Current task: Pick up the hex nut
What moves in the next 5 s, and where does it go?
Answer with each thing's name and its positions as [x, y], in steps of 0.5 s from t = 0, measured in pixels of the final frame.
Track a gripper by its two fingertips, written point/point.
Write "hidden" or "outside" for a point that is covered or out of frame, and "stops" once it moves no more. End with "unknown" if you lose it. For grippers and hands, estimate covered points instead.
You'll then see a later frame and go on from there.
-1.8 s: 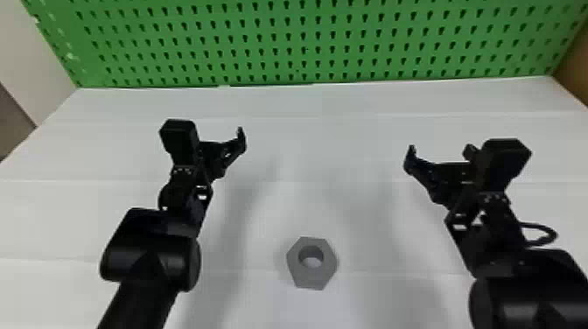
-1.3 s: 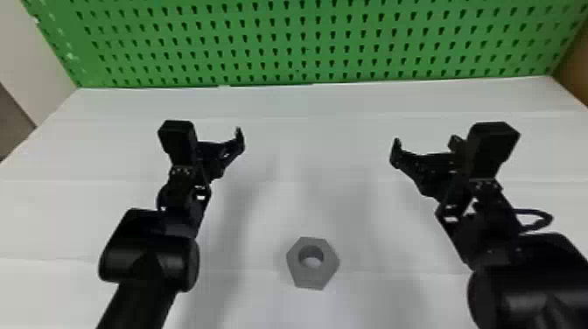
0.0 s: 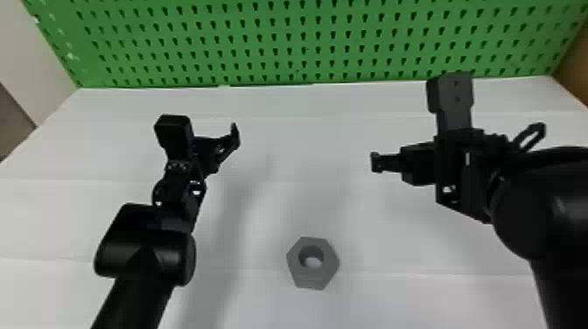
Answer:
robot's left gripper: [191, 121]/[237, 125] [189, 118]/[236, 122] [188, 114]/[234, 118] [187, 113]/[234, 117] [186, 112]/[232, 116] [183, 109]/[230, 113] [184, 104]/[230, 108] stops
robot's right gripper: [374, 161]/[424, 153] [361, 184]/[409, 172] [342, 189]/[387, 175] [326, 201]/[368, 184] [314, 216]/[354, 196] [309, 228]/[347, 207] [309, 245]/[346, 222] [310, 254]/[346, 230] [311, 263]/[347, 239] [321, 261]/[335, 252] [325, 260]/[331, 255]

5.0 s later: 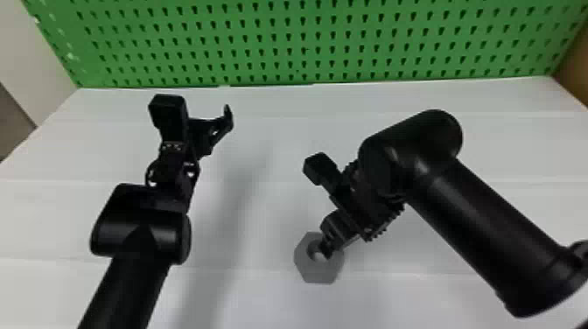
gray hex nut: [319, 257] [319, 248] [327, 222] [347, 192] [370, 163] [396, 146] [422, 134] [435, 135] stops
robot's left gripper: [183, 103]/[230, 107] [184, 106]/[231, 110] [184, 108]/[230, 112] [185, 112]/[232, 115] [186, 113]/[232, 117] [187, 115]/[233, 119] [192, 116]/[238, 119] [195, 118]/[241, 122] [196, 119]/[241, 122] [200, 117]/[245, 118] [200, 118]/[244, 117]
robot's right gripper: [325, 260]/[331, 255] [323, 251]/[330, 247] [332, 227]/[339, 224] [351, 197]/[358, 195] [377, 165]/[384, 165] [402, 147]/[410, 148] [434, 135]/[443, 136] [445, 136]/[454, 137] [443, 136]/[453, 136] stops

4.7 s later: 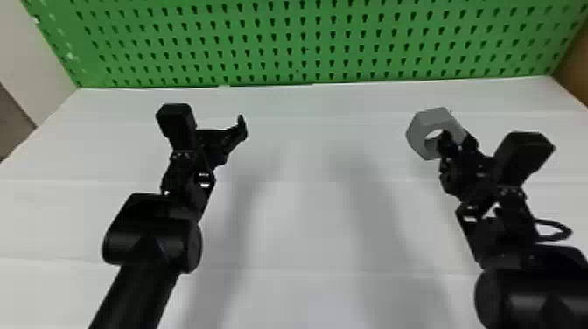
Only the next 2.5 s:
gray hex nut: [435, 133] [432, 130] [430, 131] [426, 133] [423, 134] [420, 135]
robot's right gripper: [445, 133]/[455, 134] [441, 131]/[451, 131] [439, 131]/[449, 132] [436, 131]/[445, 132] [435, 135]/[444, 136] [428, 135]/[437, 135]

